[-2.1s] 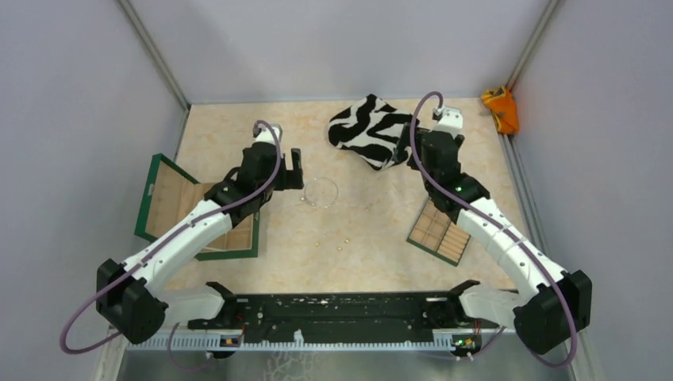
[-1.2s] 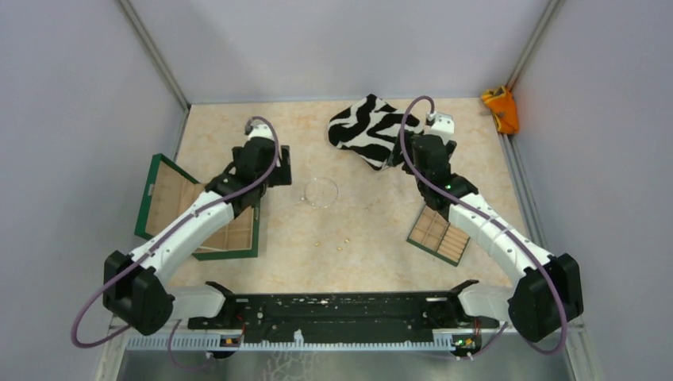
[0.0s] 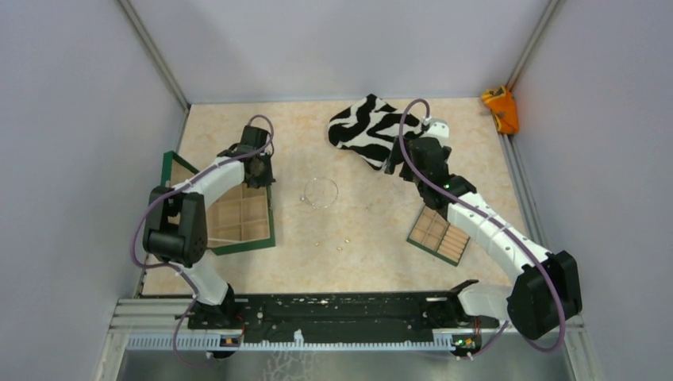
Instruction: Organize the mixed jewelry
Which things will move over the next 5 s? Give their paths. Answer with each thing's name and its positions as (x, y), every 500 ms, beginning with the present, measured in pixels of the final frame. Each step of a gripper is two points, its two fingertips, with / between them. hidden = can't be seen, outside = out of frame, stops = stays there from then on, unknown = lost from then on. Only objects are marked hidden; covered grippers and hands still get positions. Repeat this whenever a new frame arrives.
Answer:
green jewelry box with hinged lid: (219, 205) (233, 172) (255, 169) stops
thin silver bangle: (321, 192) (321, 192) (329, 196) (329, 196) (329, 196) (336, 201) (345, 206) (343, 207) (340, 207) (332, 209) (332, 209)
robot's left gripper: (269, 184)/(269, 184) (293, 170)/(293, 170) (307, 173)/(323, 179) (328, 181)/(342, 186) (318, 202)/(327, 201) (314, 206)/(320, 205) (329, 213)/(337, 212) (336, 183)/(347, 184) (320, 199)/(326, 200) (312, 215)/(317, 214) (315, 205)/(324, 205)
robot's right gripper: (390, 160)/(422, 166) (392, 164)/(424, 171) (391, 165)/(422, 172) (389, 166)/(415, 171) (386, 170)/(410, 174) (385, 170)/(410, 174) (384, 173)/(408, 176) (380, 179)/(405, 183) (380, 182)/(405, 186) (378, 184)/(402, 188) (376, 184)/(399, 187)

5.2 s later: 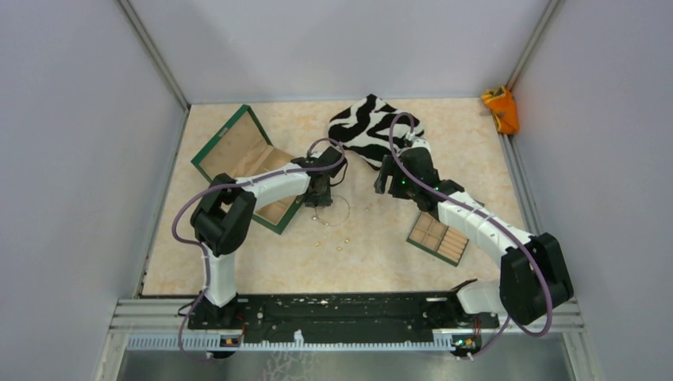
thin silver bangle: (332, 209) (331, 208) (332, 203) (333, 200) (333, 201) (332, 200) (331, 201) (336, 191) (338, 189) (338, 188) (338, 178)
robot's left gripper: (315, 206)/(322, 206) (314, 207)/(314, 207) (313, 194)/(313, 194) (315, 181)/(315, 181) (311, 197)/(319, 197) (312, 209)/(318, 209) (315, 209)/(316, 209) (316, 194)/(316, 194) (318, 194)/(318, 194) (316, 193)/(321, 192) (299, 175)/(323, 177)
robot's right gripper: (376, 184)/(399, 187) (374, 186)/(398, 190) (368, 188)/(390, 192) (355, 185)/(371, 190) (351, 192)/(367, 194) (353, 196)/(370, 197) (353, 196)/(370, 197) (345, 196)/(363, 202) (343, 192)/(356, 201) (344, 192)/(344, 192) (349, 180)/(349, 180)

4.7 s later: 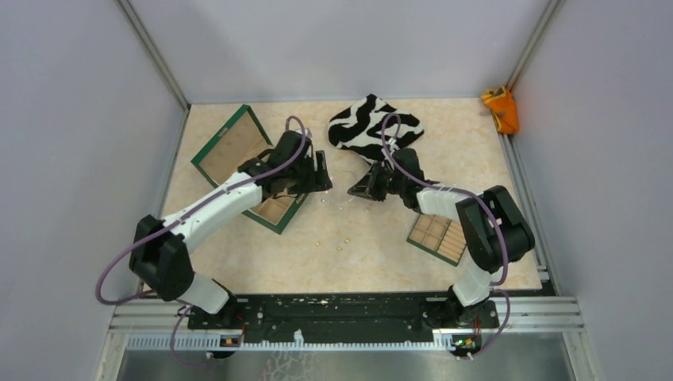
thin silver bangle: (338, 189) (337, 179) (332, 183) (329, 184) (306, 178) (264, 154) (245, 142) (241, 139) (236, 150) stops
robot's left gripper: (309, 187)/(330, 185) (301, 177)/(322, 184) (313, 188)/(321, 194) (320, 189)/(320, 189) (304, 178)/(304, 178) (266, 158)/(266, 158) (241, 154)/(241, 154) (238, 149)/(238, 149) (239, 152)/(239, 152) (234, 155)/(234, 155) (239, 161)/(239, 160)
robot's right gripper: (349, 191)/(349, 191) (347, 182)/(348, 182) (342, 184)/(342, 184) (342, 184)/(342, 184) (351, 162)/(370, 156) (356, 156)/(377, 152) (355, 160)/(376, 156) stops

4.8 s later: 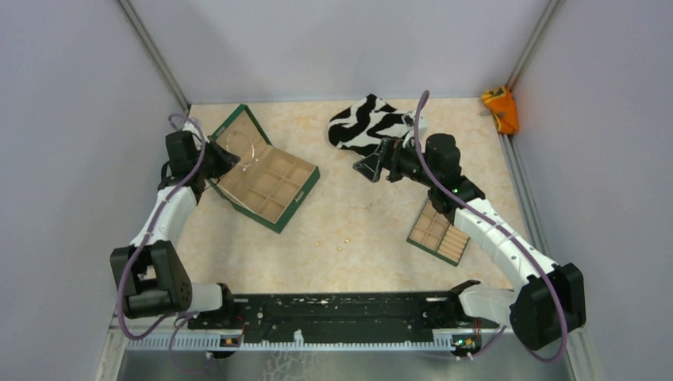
green tray with tan compartments: (445, 225) (445, 225) (445, 225) (445, 225) (445, 225) (445, 225) (445, 225) (444, 224) (435, 216) stops
robot's left gripper: (238, 158)/(238, 158) (236, 164)/(243, 158) (235, 167)/(243, 162) (243, 186)/(252, 182) (249, 202)/(258, 199) (276, 185)/(286, 185) (298, 188)/(310, 190) (297, 188)/(310, 189) (301, 193)/(314, 194) stops
robot's right gripper: (354, 164)/(375, 160) (354, 165)/(374, 161) (356, 166)/(377, 163) (366, 178)/(395, 178) (382, 189)/(411, 193) (386, 192)/(414, 196) (422, 195)/(438, 201) (425, 204)/(427, 205) (407, 188)/(418, 196) (458, 173)/(473, 183) (465, 203)/(477, 213)

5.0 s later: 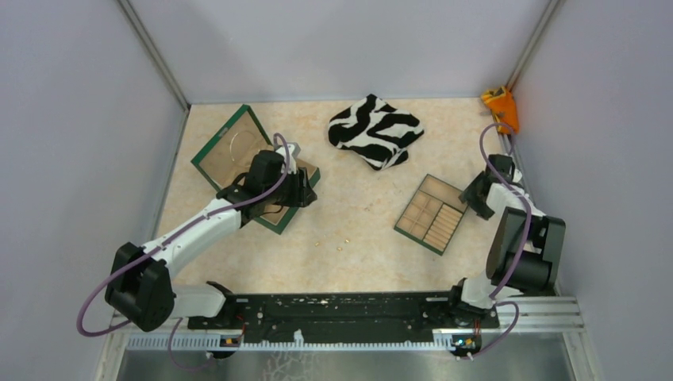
green tray with tan compartments: (433, 214) (432, 202) (401, 169) (323, 144) (290, 150) (285, 161) (275, 171) (272, 179) (273, 181) stops
robot's left gripper: (304, 195)/(317, 197) (300, 187)/(313, 188) (274, 150)/(295, 151) (213, 146)/(240, 140) (207, 143)/(236, 136) (211, 147)/(239, 139) (215, 152)/(242, 144) (214, 153)/(241, 146) (213, 153)/(240, 145) (215, 154)/(242, 147) (219, 159)/(245, 151)
robot's right gripper: (465, 203)/(478, 213) (467, 207)/(467, 207) (442, 153)/(443, 153) (348, 134)/(348, 135) (325, 148)/(326, 148) (319, 164)/(320, 165) (311, 169)/(311, 170) (308, 175)/(308, 175) (310, 174)/(310, 175) (306, 171)/(311, 174) (309, 159)/(318, 160)

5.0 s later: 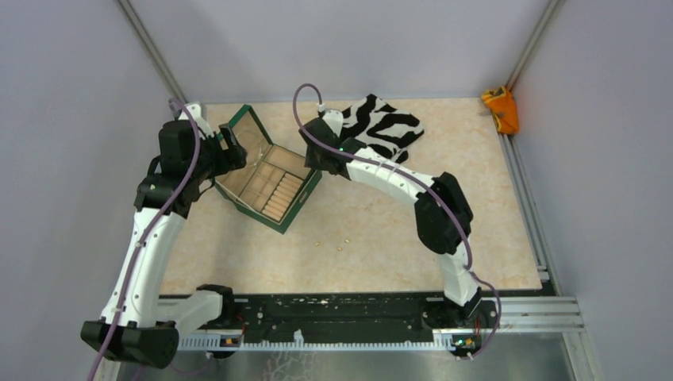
robot's left gripper: (218, 158)/(245, 151) (220, 159)/(246, 152) (221, 159)/(247, 152) (221, 159)/(248, 152) (221, 159)/(248, 152) (224, 159)/(250, 153) (235, 163)/(260, 159) (294, 197)/(318, 203) (314, 240)/(331, 244) (317, 238)/(324, 239) (317, 238)/(321, 238)
robot's right gripper: (309, 161)/(318, 161) (298, 147)/(307, 143) (304, 159)/(307, 157) (306, 162)/(306, 162) (305, 168)/(309, 165) (307, 155)/(309, 154) (312, 163)/(314, 162) (405, 163)/(414, 165) (403, 161)/(412, 164) (398, 161)/(407, 164) (394, 166)/(403, 168)

